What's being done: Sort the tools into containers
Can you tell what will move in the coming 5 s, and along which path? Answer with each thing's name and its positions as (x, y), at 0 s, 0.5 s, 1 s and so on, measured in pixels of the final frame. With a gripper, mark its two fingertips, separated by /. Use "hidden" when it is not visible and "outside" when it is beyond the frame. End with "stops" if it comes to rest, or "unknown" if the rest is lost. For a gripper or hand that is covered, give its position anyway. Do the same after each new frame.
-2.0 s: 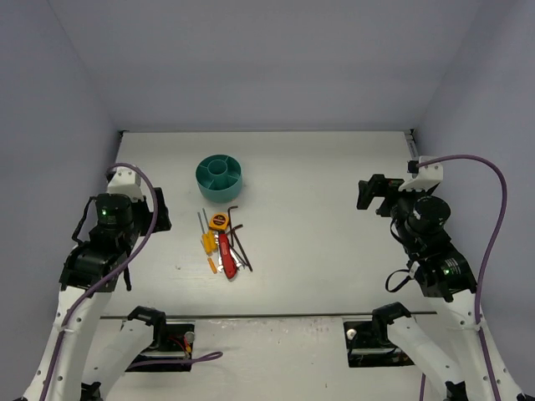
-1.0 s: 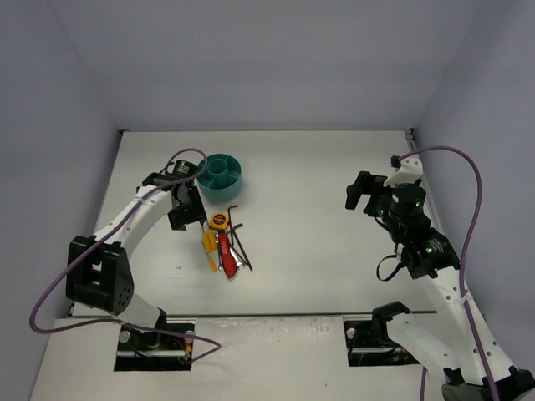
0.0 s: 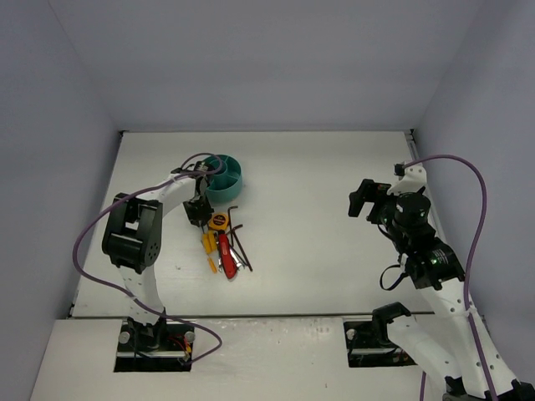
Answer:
yellow flathead screwdriver: (205, 237) (198, 229) (188, 164) (200, 155) (203, 169) (202, 174) stops
robot's left gripper: (202, 225)/(204, 225) (196, 215)/(196, 215) (186, 134)/(186, 134) (199, 134)/(199, 134) (200, 148)/(200, 148) (198, 156)/(204, 154) (188, 185)/(198, 181) (205, 242)/(210, 239) (207, 249)/(212, 247) (200, 246)/(205, 242) (201, 258)/(206, 254)
robot's right gripper: (351, 194)/(383, 197) (351, 195)/(383, 197) (350, 195)/(382, 197) (350, 194)/(382, 196) (350, 194)/(383, 196) (351, 194)/(384, 196) (350, 195)/(382, 196) (344, 198)/(376, 199) (345, 200)/(376, 201) stops

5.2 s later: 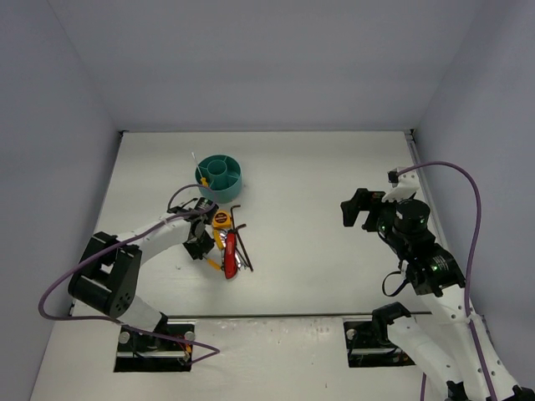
small orange screwdriver: (210, 261) (200, 211) (194, 166) (198, 164) (203, 170) (204, 174) (204, 177) (203, 177) hidden hidden (203, 177)
yellow-handled screwdriver: (215, 233) (215, 233) (215, 233) (215, 233) (215, 233) (215, 233) (215, 233) (215, 233) (213, 234) (208, 228) (198, 178)
robot's left gripper: (203, 255)/(206, 253) (202, 231)/(202, 231) (185, 146)/(185, 146) (195, 143)/(195, 143) (201, 155)/(201, 155) (202, 161)/(203, 160) (191, 165)/(198, 163) (201, 214)/(206, 211) (207, 222)/(211, 220) (203, 224)/(203, 224) (190, 155)/(190, 155)

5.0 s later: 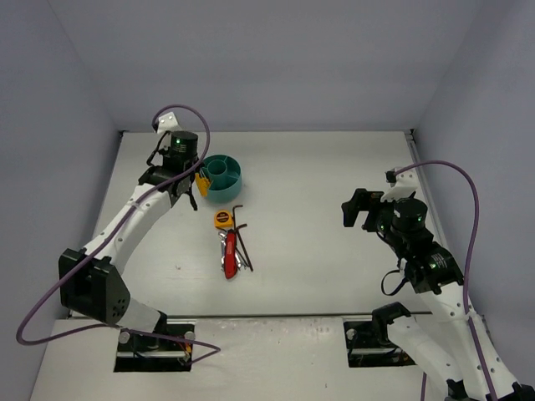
yellow-handled screwdriver: (198, 179) (199, 162) (203, 165) (204, 172) stops
robot's left gripper: (190, 159)/(190, 159) (190, 136)/(190, 136) (198, 139)/(198, 139) (199, 153)/(201, 152) (196, 157)/(205, 154) (207, 196)/(228, 192) (215, 221)/(235, 219) (213, 220)/(232, 218) (214, 223)/(233, 221) (214, 226)/(227, 225) (225, 201)/(238, 205)
robot's right gripper: (343, 205)/(374, 204) (343, 205)/(374, 205) (343, 205)/(374, 205) (344, 205)/(375, 205) (343, 205)/(374, 205) (337, 207)/(367, 207) (334, 209)/(363, 207) (335, 209)/(365, 207) (335, 209)/(365, 207) (336, 209)/(365, 208) (315, 197)/(340, 194)

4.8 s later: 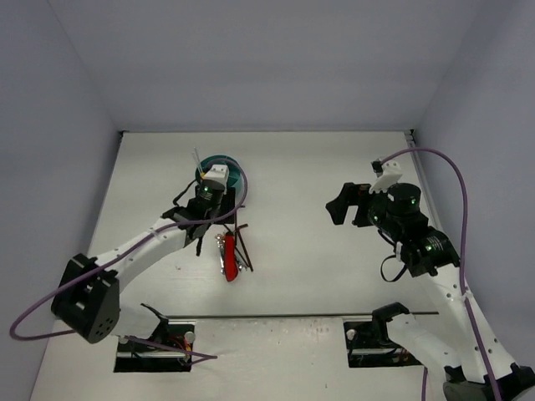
yellow tape measure: hidden (244, 196) (250, 196) (250, 196) (251, 196) (241, 171) (234, 163) hidden (228, 171) stops
robot's left gripper: (218, 210)/(232, 211) (237, 197)/(248, 207) (245, 193)/(255, 205) (247, 194)/(256, 207) (245, 192)/(256, 208) (209, 207)/(232, 212) (189, 235)/(213, 234) (187, 242)/(211, 240) (188, 242)/(211, 242) (205, 241)/(229, 240) (228, 245)/(246, 244)
robot's right gripper: (326, 205)/(354, 203) (281, 182)/(302, 179) (250, 196)/(270, 194) (244, 198)/(255, 197) (247, 198)/(250, 197) (239, 169)/(242, 168) (231, 162)/(234, 161) (227, 168)/(230, 166) (223, 166)/(234, 161) (249, 166)/(265, 162) (280, 210)/(296, 207)

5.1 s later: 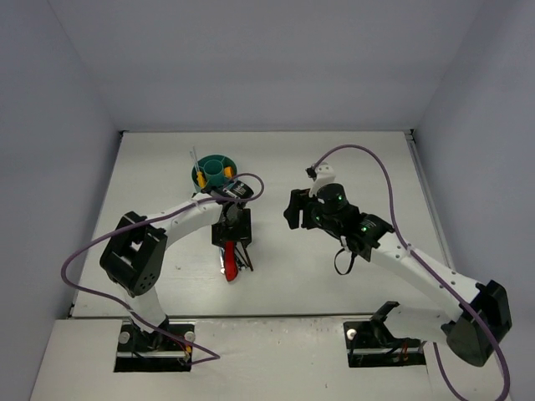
red utility knife: (230, 257) (230, 257) (231, 253) (219, 177) (215, 163) (212, 150) (213, 160) stops
robot's left gripper: (229, 247)/(245, 246) (225, 247)/(240, 246) (229, 245)/(236, 245) (211, 156)/(219, 156) (206, 126)/(214, 126) (209, 131)/(216, 132) (211, 147)/(218, 148) (206, 153)/(219, 153) (193, 157)/(212, 154) (185, 219)/(208, 215) (186, 223)/(208, 218)
robot's right gripper: (286, 213)/(302, 209) (290, 218)/(306, 214) (291, 219)/(307, 215) (296, 221)/(312, 216) (295, 218)/(311, 215) (293, 219)/(310, 216) (292, 219)/(310, 216) (288, 226)/(305, 223) (272, 225)/(279, 223) (248, 241)/(252, 239) (242, 246)/(246, 244)

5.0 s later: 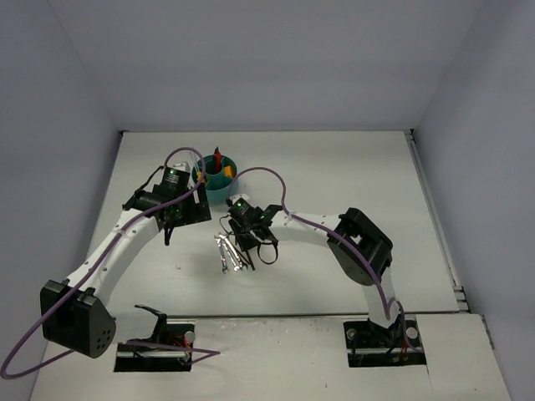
large brown hex key: (245, 246) (253, 243) (258, 234) (252, 219) (249, 216) (252, 212) (218, 182) (211, 170) (207, 171) (207, 180) (209, 186)
robot's left gripper: (185, 223)/(208, 218) (191, 219)/(213, 215) (215, 208)/(234, 202) (236, 191)/(248, 185) (243, 192)/(247, 190) (246, 188)/(246, 188) (204, 160)/(204, 160) (191, 142)/(191, 141) (196, 161)/(196, 161) (198, 166)/(201, 165) (188, 174)/(205, 166)
robot's right gripper: (242, 246)/(246, 245) (251, 242)/(252, 241) (256, 232)/(256, 231) (245, 213)/(245, 213) (244, 212)/(244, 211) (244, 209)/(250, 206) (259, 202)/(276, 194) (264, 203)/(282, 196) (265, 204)/(282, 197) (263, 209)/(280, 204) (252, 213)/(268, 210)

